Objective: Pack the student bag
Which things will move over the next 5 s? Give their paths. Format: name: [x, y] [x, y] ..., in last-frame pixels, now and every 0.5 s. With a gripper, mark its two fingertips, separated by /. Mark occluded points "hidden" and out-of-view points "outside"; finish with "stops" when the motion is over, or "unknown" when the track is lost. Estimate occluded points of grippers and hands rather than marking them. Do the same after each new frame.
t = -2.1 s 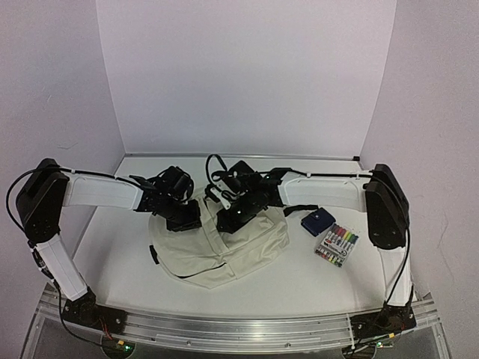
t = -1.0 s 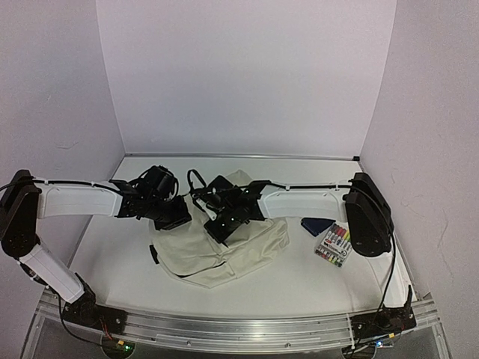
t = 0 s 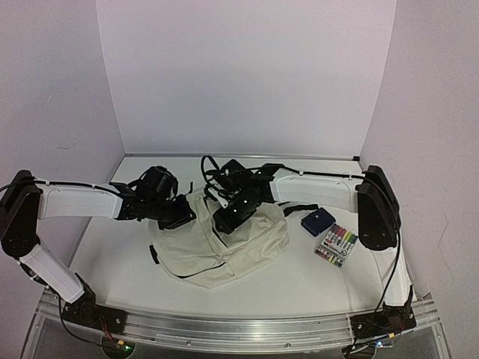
robot's left gripper: [189, 219]/[195, 216] [188, 222]/[193, 219] [189, 221]/[194, 219] [193, 216]/[198, 213] [198, 226]/[212, 219] [201, 229]/[204, 227] stops
robot's right gripper: [218, 230]/[230, 221] [211, 236]/[218, 230] [224, 224]/[224, 224] [225, 211]/[229, 208] [213, 235]/[222, 229] [216, 235]/[228, 227] [210, 233]/[223, 223] [225, 219]/[225, 219] [220, 209]/[231, 202] [210, 226]/[225, 214] [214, 219]/[225, 210]

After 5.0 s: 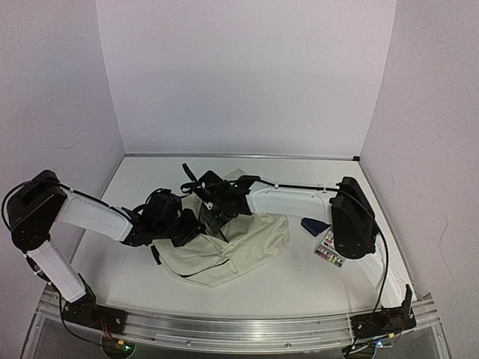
robot's left gripper: [204, 228]/[204, 228] [202, 229]/[204, 227] [198, 219]/[204, 214] [197, 227]/[200, 225] [222, 223]/[225, 221] [218, 219]/[224, 214] [216, 228]/[219, 226] [232, 235]/[241, 232] [197, 230]/[217, 224] [186, 224]/[211, 219] [188, 226]/[213, 222]
robot's right gripper: [213, 220]/[225, 210] [221, 207]/[221, 207] [222, 203]/[222, 203] [222, 204]/[222, 203] [220, 206]/[220, 206] [221, 208]/[221, 208] [220, 208]/[221, 208] [215, 213]/[226, 213] [237, 191]/[256, 189] [324, 210]/[342, 205] [344, 235]/[357, 226]

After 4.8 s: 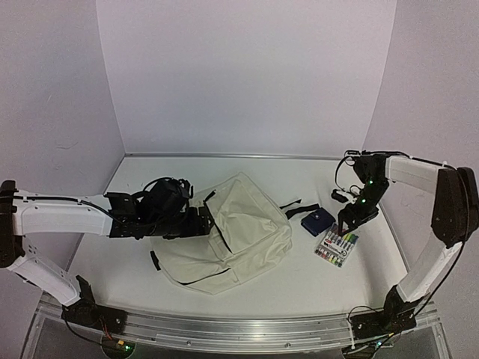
pack of colored markers: [337, 245] [337, 245] [335, 246] [345, 224] [355, 213] [356, 224] [356, 224] [355, 224] [345, 223] [326, 223] [307, 223]
robot's left gripper: [188, 226]/[213, 222] [188, 224]/[212, 220] [187, 224]/[212, 219] [193, 212]/[219, 210] [229, 204]/[252, 210] [239, 205]/[262, 212] [238, 202]/[261, 208] [236, 203]/[259, 209] [236, 202]/[260, 209] [252, 197]/[267, 221] [273, 213]/[277, 240]
robot's right gripper: [341, 234]/[356, 225] [343, 234]/[353, 227] [346, 232]/[347, 232] [354, 204]/[354, 204] [346, 181]/[346, 181] [356, 221]/[367, 209] [354, 237]/[364, 223] [351, 235]/[354, 230] [356, 214]/[356, 214] [342, 207]/[342, 207] [322, 219]/[322, 219]

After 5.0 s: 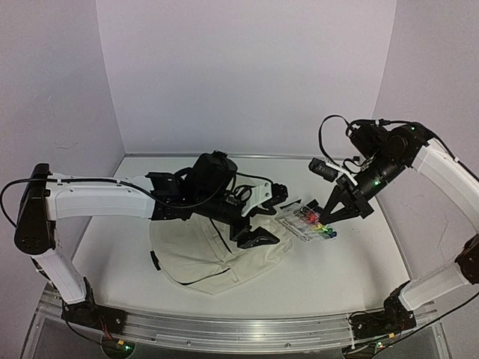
pack of colored markers: [305, 223] [305, 228] [302, 235] [285, 228] [237, 198] [226, 209] [215, 221] [204, 232] [206, 230] [209, 229] hidden
robot's left gripper: [275, 213]/[278, 240] [285, 221]/[285, 241] [284, 218]/[286, 241] [281, 239]/[282, 242] [231, 206]/[233, 206] [188, 232]/[189, 230] [185, 243]/[187, 242] [198, 238]/[199, 236] [204, 235]/[205, 233] [205, 230]/[206, 228] [226, 232]/[226, 231]
robot's right gripper: [321, 220]/[321, 220] [320, 226]/[320, 226] [316, 232]/[316, 232] [311, 226]/[309, 217] [276, 167]/[294, 156] [256, 177]/[275, 167] [254, 182]/[274, 174] [265, 189]/[285, 186] [268, 194]/[287, 192] [270, 205]/[288, 203] [270, 215]/[285, 214]

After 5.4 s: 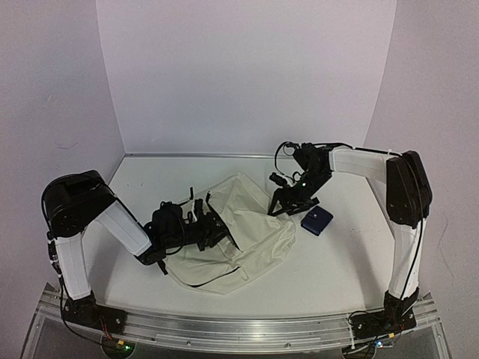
navy blue wallet: [317, 221] [317, 221] [317, 221] [317, 221] [317, 221] [317, 221] [317, 221] [317, 221] [317, 214] [307, 210] [294, 211]
robot's left gripper: [229, 228]/[232, 221] [209, 230]/[215, 222] [217, 233]/[221, 229] [222, 231]/[233, 223] [198, 229]/[217, 216] [185, 228]/[205, 215] [185, 228]/[205, 215] [184, 227]/[205, 214] [186, 217]/[212, 207] [209, 202]/[229, 209] [224, 201]/[243, 206]
robot's right gripper: [269, 216]/[284, 216] [269, 216]/[284, 216] [269, 216]/[284, 216] [268, 218]/[283, 218] [295, 201]/[313, 199] [311, 217]/[331, 209] [312, 230]/[329, 218] [311, 231]/[319, 221] [319, 215]/[319, 215] [316, 206]/[316, 206] [306, 202]/[306, 202]

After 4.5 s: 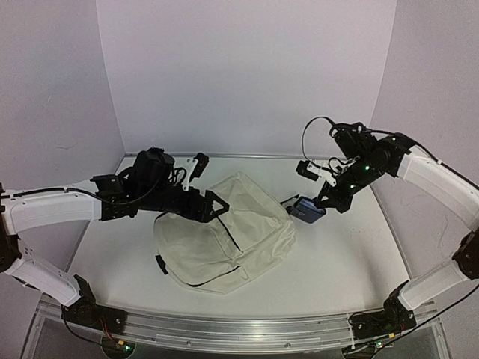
navy blue wallet: [308, 210] [295, 213] [278, 176] [270, 177] [263, 183] [255, 187] [213, 192] [181, 221] [187, 225] [194, 229] [207, 228]
robot's left gripper: [207, 202]/[228, 208] [226, 203]/[245, 210] [231, 188]/[244, 166] [245, 191]/[249, 163] [250, 185]/[250, 164] [249, 183]/[248, 178] [205, 191]/[206, 187] [172, 219]/[174, 215] [171, 223]/[172, 219] [185, 226]/[187, 223] [212, 222]/[213, 219]
robot's right gripper: [316, 205]/[316, 205] [307, 206]/[307, 206] [290, 170]/[290, 170] [280, 174]/[280, 174] [269, 183]/[269, 183] [263, 186]/[264, 183] [239, 193]/[252, 166] [217, 224]/[230, 206] [220, 225]/[229, 210] [227, 215]/[227, 215] [225, 213]/[225, 213]

